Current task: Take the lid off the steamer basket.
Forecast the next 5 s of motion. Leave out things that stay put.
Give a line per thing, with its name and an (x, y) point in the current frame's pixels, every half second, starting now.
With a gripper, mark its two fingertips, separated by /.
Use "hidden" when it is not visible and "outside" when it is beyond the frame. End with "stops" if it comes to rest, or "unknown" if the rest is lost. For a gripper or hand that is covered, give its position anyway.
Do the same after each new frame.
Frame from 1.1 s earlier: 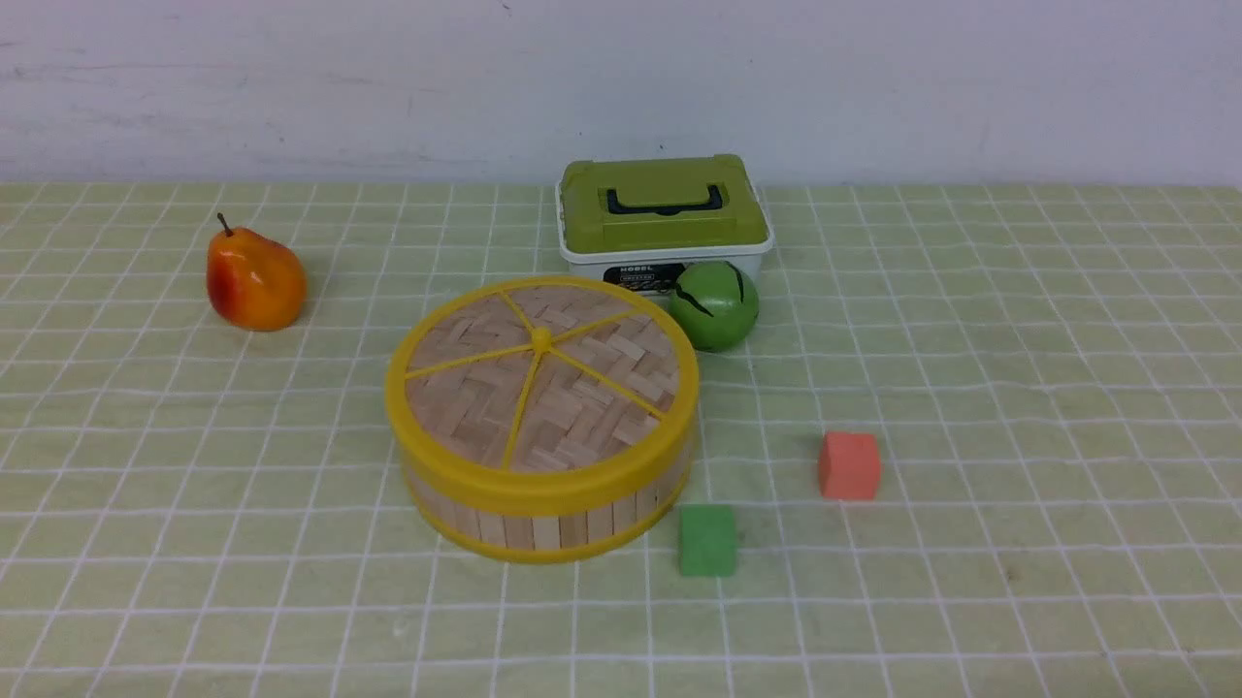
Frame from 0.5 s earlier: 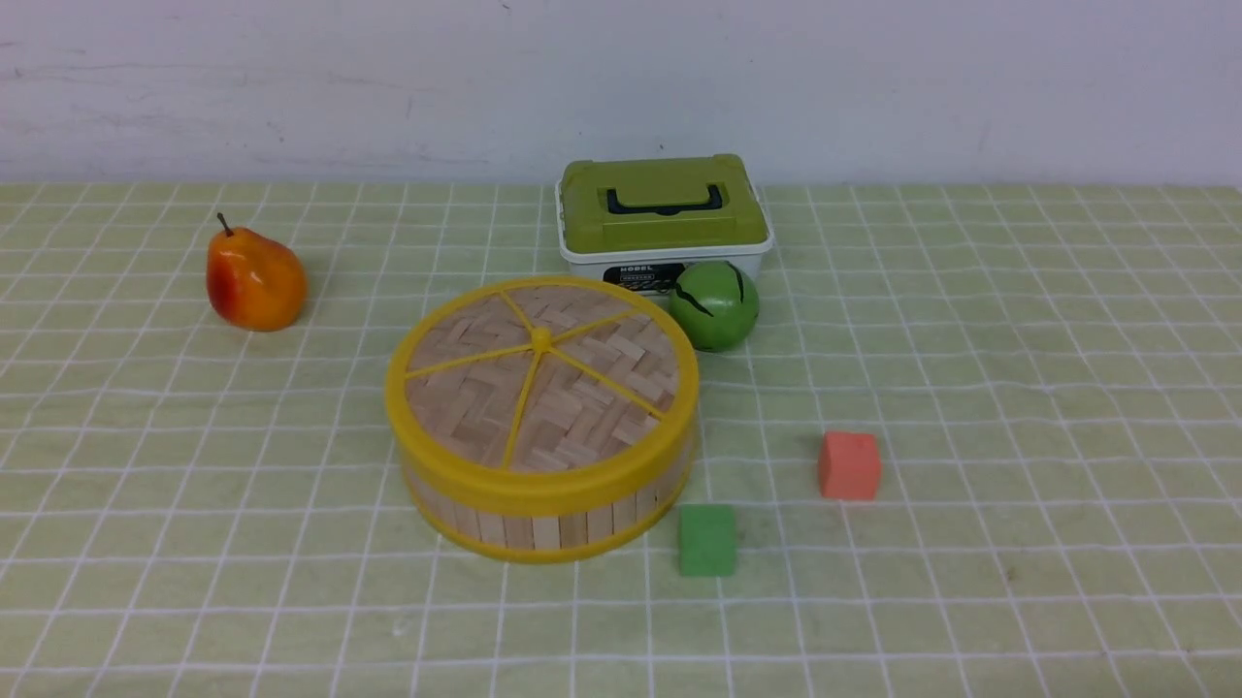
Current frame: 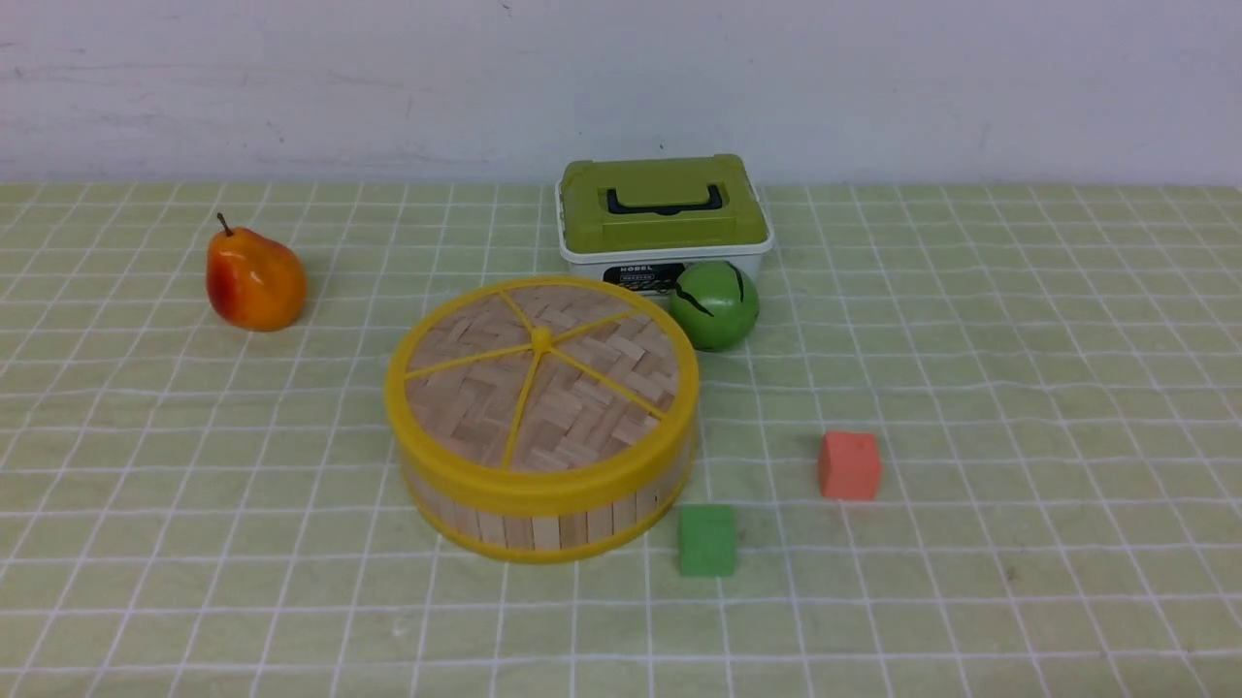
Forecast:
yellow-rimmed woven bamboo steamer lid: (543, 388) (543, 388) (543, 388) (543, 388) (543, 388) (543, 388) (543, 388) (543, 388) (543, 388) (489, 292) (270, 299)
robot's left gripper: outside outside outside outside (20, 43)/(20, 43) (433, 188)/(433, 188) (563, 282)/(584, 286) (542, 322)/(588, 334) (542, 336)/(571, 345) (531, 300)/(549, 305) (176, 159)/(200, 162)

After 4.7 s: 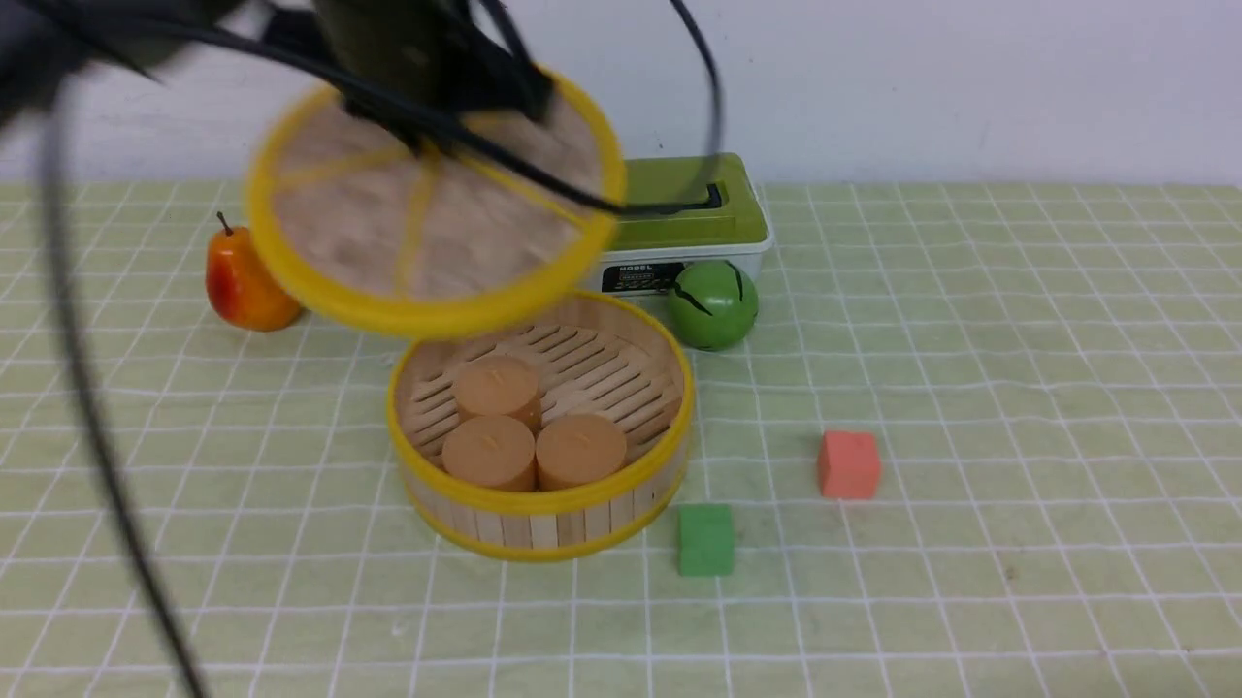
yellow-rimmed woven bamboo steamer lid: (435, 196) (126, 390) (169, 432) (212, 475) stops
robot's left gripper: (429, 132)/(450, 137) (127, 329)/(150, 329) (191, 412)/(219, 408) (20, 139)/(64, 130) outside outside outside outside outside stops

